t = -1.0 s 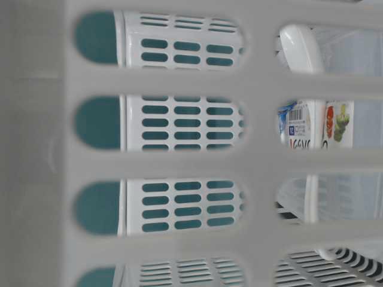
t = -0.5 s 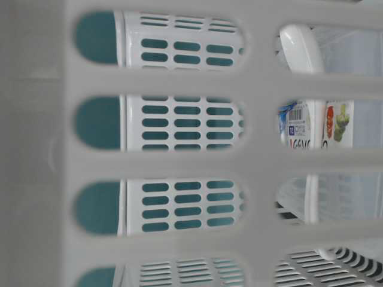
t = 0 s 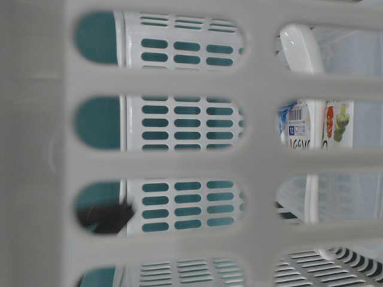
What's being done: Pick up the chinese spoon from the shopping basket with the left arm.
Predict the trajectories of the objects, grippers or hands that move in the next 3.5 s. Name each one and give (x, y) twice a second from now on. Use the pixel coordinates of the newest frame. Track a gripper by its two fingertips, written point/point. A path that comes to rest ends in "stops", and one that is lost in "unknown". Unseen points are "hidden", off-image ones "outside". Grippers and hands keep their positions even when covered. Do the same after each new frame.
white chinese spoon: (310, 130) (310, 130) (315, 130) (237, 125) (116, 121) (96, 124) stops
black robot gripper: (127, 202)/(135, 211) (243, 135)/(256, 164) (302, 134)/(306, 152) (254, 126)/(254, 137) (132, 118)/(132, 128) (109, 120)/(109, 130) stops

